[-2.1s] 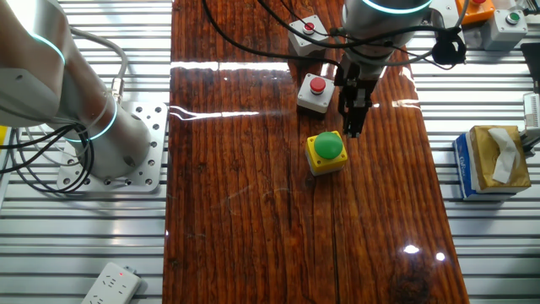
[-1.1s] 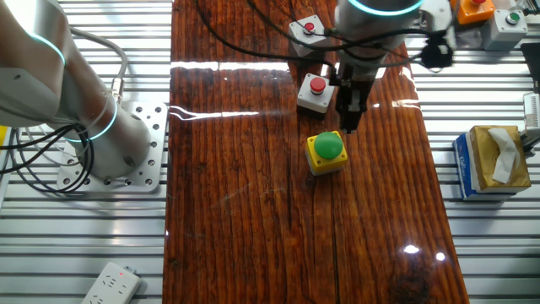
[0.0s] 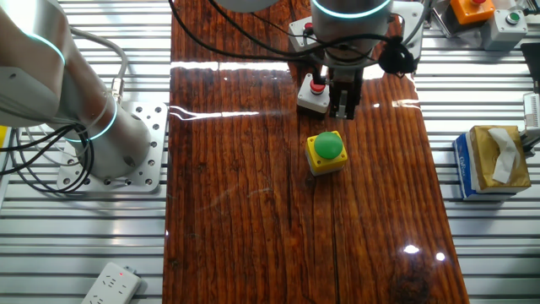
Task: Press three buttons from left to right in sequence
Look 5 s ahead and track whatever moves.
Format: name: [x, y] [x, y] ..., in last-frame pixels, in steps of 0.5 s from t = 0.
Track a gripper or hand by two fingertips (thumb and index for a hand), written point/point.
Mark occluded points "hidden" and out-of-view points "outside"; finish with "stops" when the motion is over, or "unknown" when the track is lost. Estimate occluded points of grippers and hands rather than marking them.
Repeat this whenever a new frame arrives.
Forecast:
gripper: [346, 113]/[346, 113] [346, 113]/[346, 113] [346, 113]/[346, 113] [345, 123]/[345, 123] [342, 139]/[342, 139] [354, 137]/[354, 137] [352, 125]/[352, 125] [351, 117]/[351, 117] [346, 119]/[346, 119] stops

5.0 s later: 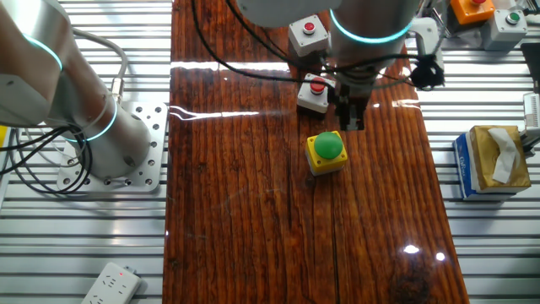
gripper: [345, 123]/[345, 123] [344, 129]/[345, 131] [342, 134]/[345, 149] [346, 147]/[352, 168] [345, 142]/[351, 170] [342, 142]/[345, 170] [338, 142]/[340, 170] stops

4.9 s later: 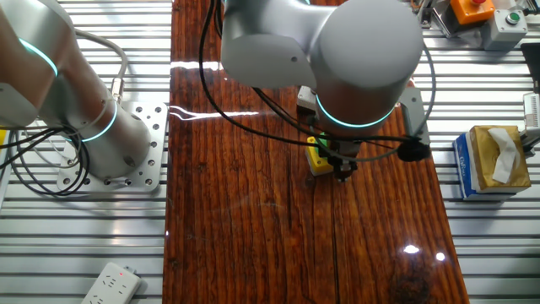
gripper: [336, 144]/[340, 171] [334, 145]/[338, 172] [333, 148]/[337, 175] [333, 148]/[337, 175] [333, 149]/[337, 176] [335, 145]/[338, 173] [337, 138]/[339, 166] [351, 126]/[351, 154] [367, 110]/[365, 138] [378, 101]/[375, 125] [376, 107]/[375, 113]

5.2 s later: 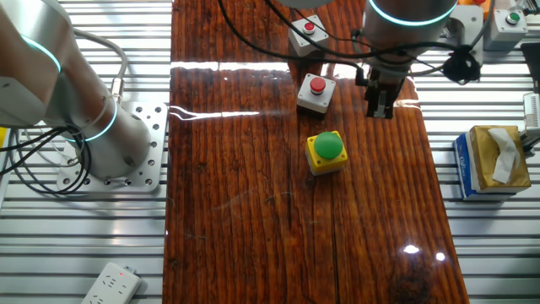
white box with red mushroom button: [316, 95] [316, 95] [316, 95] [316, 95] [316, 95] [316, 95] [316, 95] [316, 95] [388, 63] [470, 59] [506, 58]
human hand: outside outside outside outside outside [462, 12]/[451, 25] [404, 48]/[389, 68] [346, 76]/[329, 103] [399, 47]/[386, 71] [484, 42]/[467, 69] [522, 40]/[499, 66]

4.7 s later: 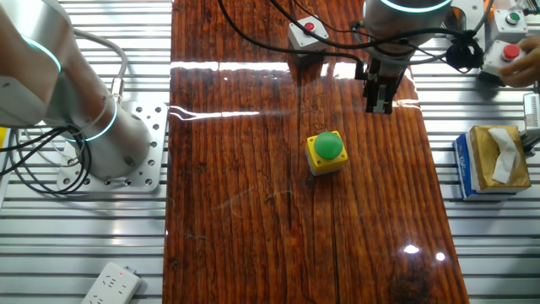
orange box with red button: [471, 11] [471, 11] [471, 11] [471, 11] [415, 67] [356, 95] [327, 95] [315, 94] stops
human hand: [518, 43]/[499, 72] [525, 38]/[499, 63] [511, 22]/[498, 43] [473, 6]/[461, 23] [415, 52]/[401, 69] [351, 79]/[345, 96] [331, 79]/[332, 95] [378, 55]/[376, 72] [450, 23]/[442, 42] [475, 29]/[467, 46] [500, 34]/[491, 49]

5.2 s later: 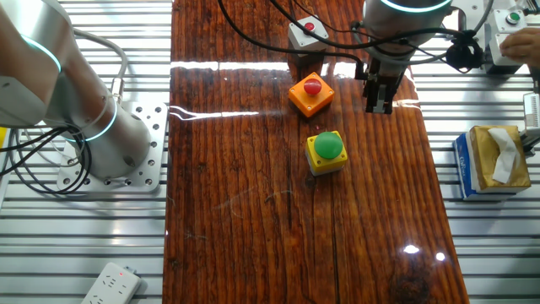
gripper: [373, 107]/[373, 107] [373, 107]/[373, 107] [373, 107]/[373, 107] [373, 107]/[373, 107] [373, 107]/[373, 107] [373, 107]/[373, 107] [373, 107]/[373, 107] [373, 107]/[373, 107] [366, 104]/[366, 104] [364, 97]/[364, 97] [366, 99]/[366, 99]

